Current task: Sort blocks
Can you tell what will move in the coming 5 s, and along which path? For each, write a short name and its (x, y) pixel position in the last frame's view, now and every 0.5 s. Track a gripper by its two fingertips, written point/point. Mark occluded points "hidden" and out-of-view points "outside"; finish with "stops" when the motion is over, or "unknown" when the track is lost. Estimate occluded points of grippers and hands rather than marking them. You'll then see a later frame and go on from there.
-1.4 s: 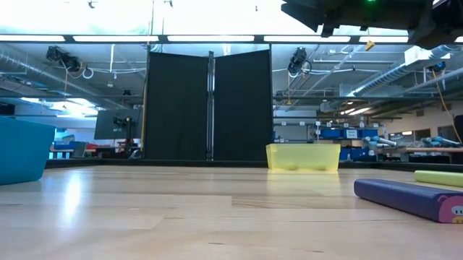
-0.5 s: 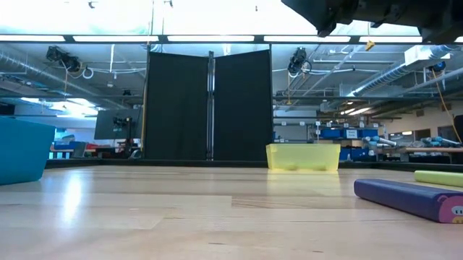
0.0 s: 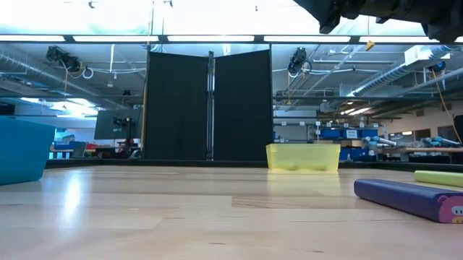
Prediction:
red block: hidden hidden hidden hidden hidden hidden hidden (261, 20) (412, 35) hidden hidden
robot's left gripper: outside outside outside outside outside outside outside (267, 27)/(281, 14) (441, 56)/outside outside outside

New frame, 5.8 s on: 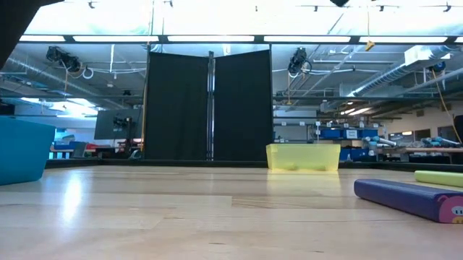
yellow block: (443, 178) (443, 178) (443, 178) (443, 178) (443, 178) (443, 179) (426, 173) (349, 132) (303, 113) (305, 142) (308, 163)
robot's left gripper: outside outside outside outside outside (219, 6)/outside (190, 13)/outside (193, 26)/(193, 15) (192, 33)/(193, 20) (188, 34)/(189, 20) (155, 26)/(155, 5)
robot's right gripper: outside (364, 39)/(362, 50) (399, 117)/(404, 120) (412, 152)/(426, 153) (417, 180)/(440, 185) (424, 192)/(443, 190) (410, 189)/(421, 188) (323, 130)/(332, 131) (292, 93)/(300, 93) (289, 95)/(298, 96) (257, 63)/(268, 69)

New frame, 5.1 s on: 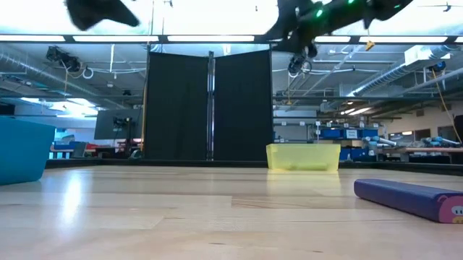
robot's left gripper: (141, 26)/(140, 2) outside outside outside outside outside outside outside outside outside outside
robot's right gripper: (257, 46)/(267, 55) (284, 31)/(292, 44) (285, 26)/(291, 42) (288, 11)/(291, 30) outside/(293, 23) outside/(294, 20) outside/(295, 18) outside/(294, 14) stops

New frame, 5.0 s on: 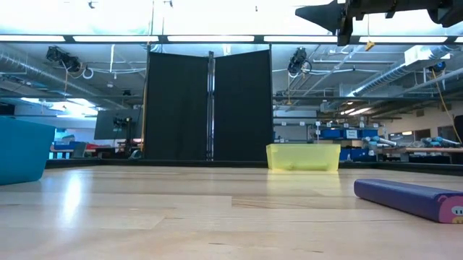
yellow block: hidden hidden hidden hidden hidden hidden (1, 129) (47, 97) (183, 79) (265, 87) (283, 94)
robot's left gripper: outside outside outside outside outside outside outside outside (174, 93)/(186, 90) (252, 98)/(262, 99) (278, 103)/(285, 102)
robot's right gripper: outside/(293, 13) outside/(293, 11) outside/(293, 11) outside/(293, 11) outside/(293, 10) outside/(293, 10) outside/(293, 10) outside/(293, 10) outside outside outside

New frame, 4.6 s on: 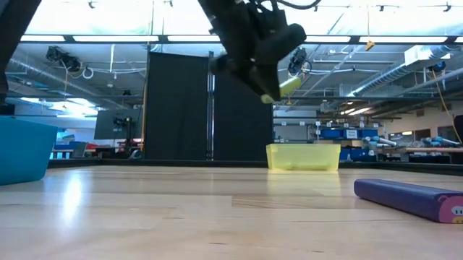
yellow block: (281, 90) (284, 95) (285, 107) (292, 125) (296, 164) stops
robot's left gripper: (266, 99)/(275, 100) (275, 104)/(282, 103) (280, 113)/(285, 110) (286, 132)/(292, 129) (277, 124)/(291, 117) (255, 57)/(264, 46) outside outside outside outside outside
robot's right gripper: outside outside outside outside outside outside (272, 76)/(287, 96) (311, 103)/(347, 115) (336, 163)/(390, 171) (347, 180)/(412, 185) (357, 203)/(417, 205)

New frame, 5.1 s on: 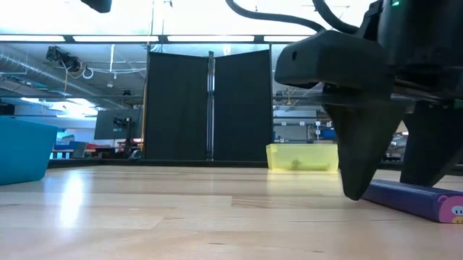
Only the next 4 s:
purple block with pig picture: (412, 200) (422, 199) (372, 129) hidden hidden hidden hidden hidden hidden
robot's left gripper: outside outside outside outside outside outside outside (124, 5)/(124, 5) (127, 45)/(127, 45)
robot's right gripper: (360, 205)/(418, 207) (379, 209)/(403, 208) (320, 150)/(337, 154) outside outside outside outside outside (361, 22)/(361, 22)

